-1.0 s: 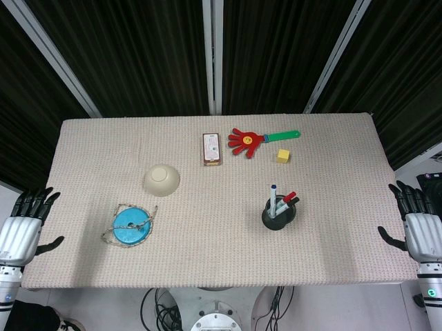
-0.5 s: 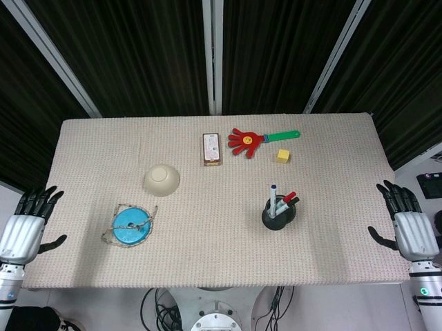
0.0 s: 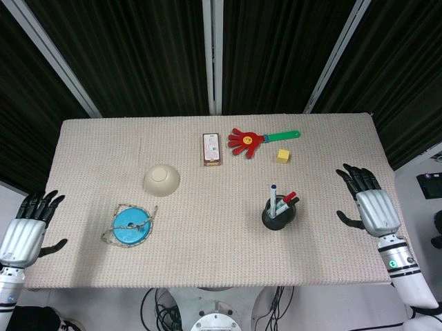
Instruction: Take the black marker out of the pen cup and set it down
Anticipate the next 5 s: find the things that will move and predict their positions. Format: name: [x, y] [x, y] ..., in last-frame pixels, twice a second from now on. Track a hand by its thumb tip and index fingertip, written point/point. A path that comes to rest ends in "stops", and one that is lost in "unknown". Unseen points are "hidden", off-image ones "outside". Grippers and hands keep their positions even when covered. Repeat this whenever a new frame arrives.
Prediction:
black-capped marker: [285, 208] [285, 208] [285, 208] [285, 209] [286, 210] [287, 210] [290, 207] [308, 199] [329, 192] [315, 208] [327, 222]
red-capped marker: [282, 203] [282, 203] [282, 203] [281, 202] [281, 202] [281, 201] [279, 201] [282, 204] [285, 212] stops
right robot hand: [338, 212]/[337, 170] [316, 215]/[311, 190] [301, 213]/[297, 195] [299, 211]/[296, 199] [296, 208]/[295, 202] [296, 208]/[296, 203] [301, 208]/[299, 202] [320, 204]/[319, 197] [338, 198]/[338, 192] [322, 215]/[318, 210] [331, 238]/[332, 191]

